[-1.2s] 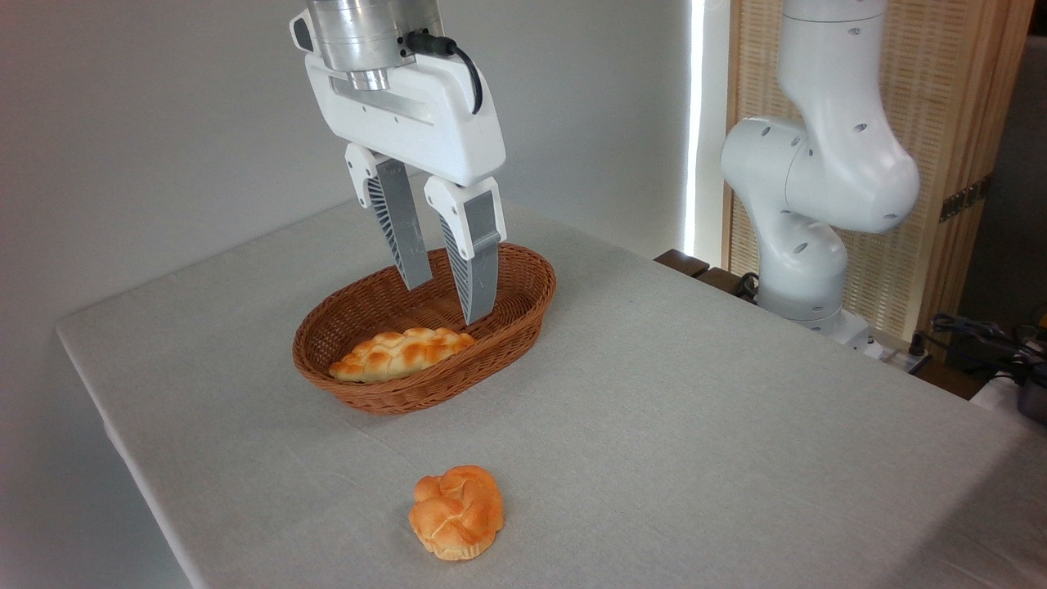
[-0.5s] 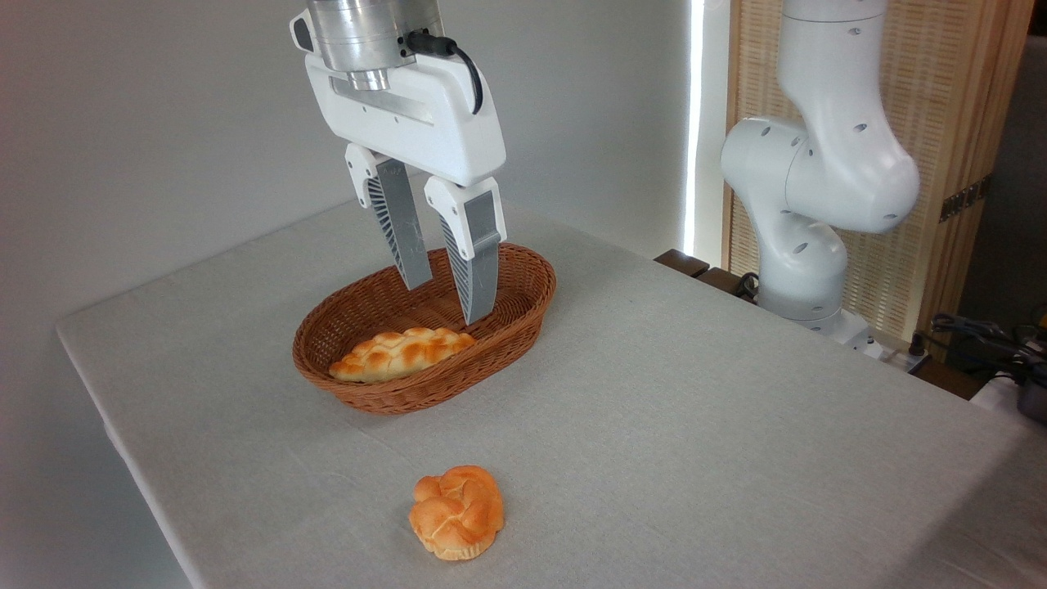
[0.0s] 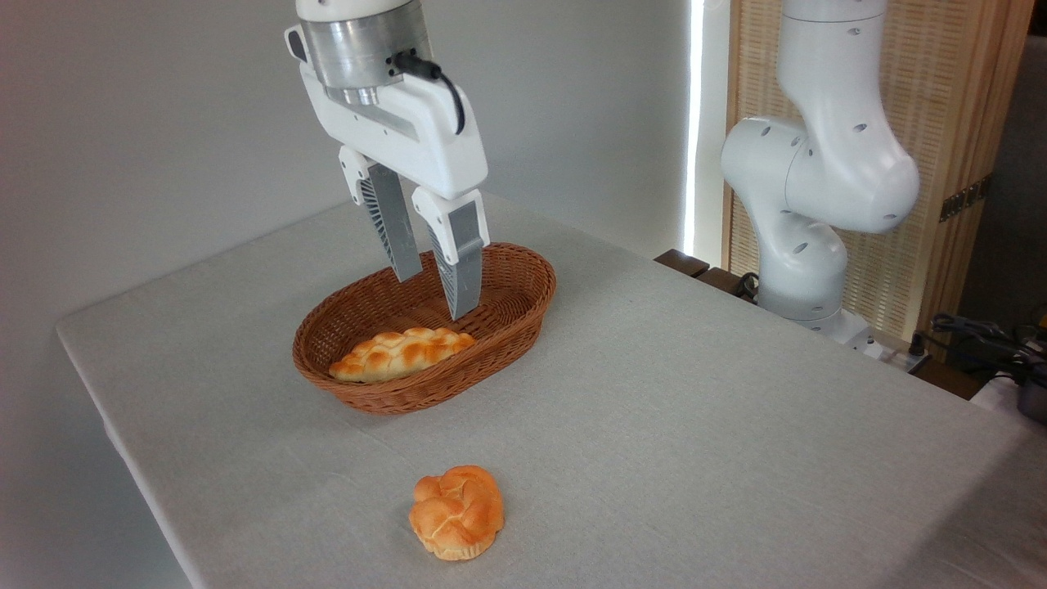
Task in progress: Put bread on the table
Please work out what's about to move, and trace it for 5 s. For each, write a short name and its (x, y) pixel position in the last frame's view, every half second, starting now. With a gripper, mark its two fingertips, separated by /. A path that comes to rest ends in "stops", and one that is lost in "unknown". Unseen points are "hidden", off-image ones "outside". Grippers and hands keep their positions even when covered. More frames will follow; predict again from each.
long braided bread loaf: (404, 357) (404, 357) (404, 357) (404, 357) (403, 357) (400, 350) (394, 332) (457, 335) (538, 352) (617, 411) (609, 425)
robot gripper: (409, 276)/(465, 313) (400, 299)/(442, 334) (400, 326)/(436, 361) (406, 336)/(436, 367) (412, 342)/(434, 365) (413, 338)/(430, 354) (407, 321)/(421, 332) (470, 318)/(486, 328) (549, 329)/(569, 341) (617, 381)/(649, 401) (599, 393)/(648, 420)

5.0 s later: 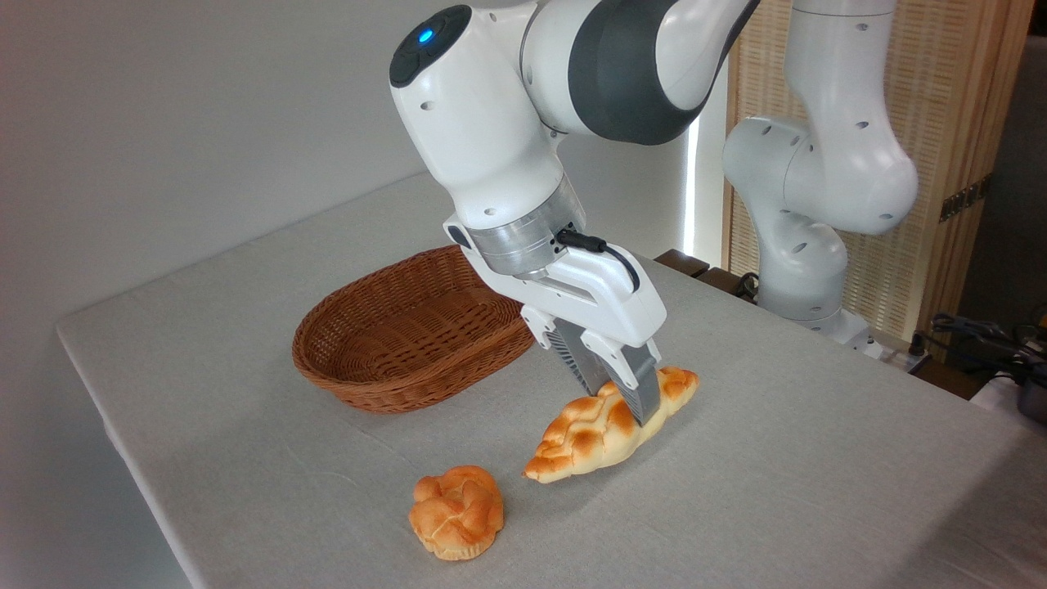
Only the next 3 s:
long braided bread loaf: (609, 425) (621, 451) (627, 461) stops
robot gripper: (599, 393)/(648, 420) (549, 361)/(612, 390) (454, 295)/(518, 326) (403, 266)/(467, 300) (402, 277)/(465, 311) stops

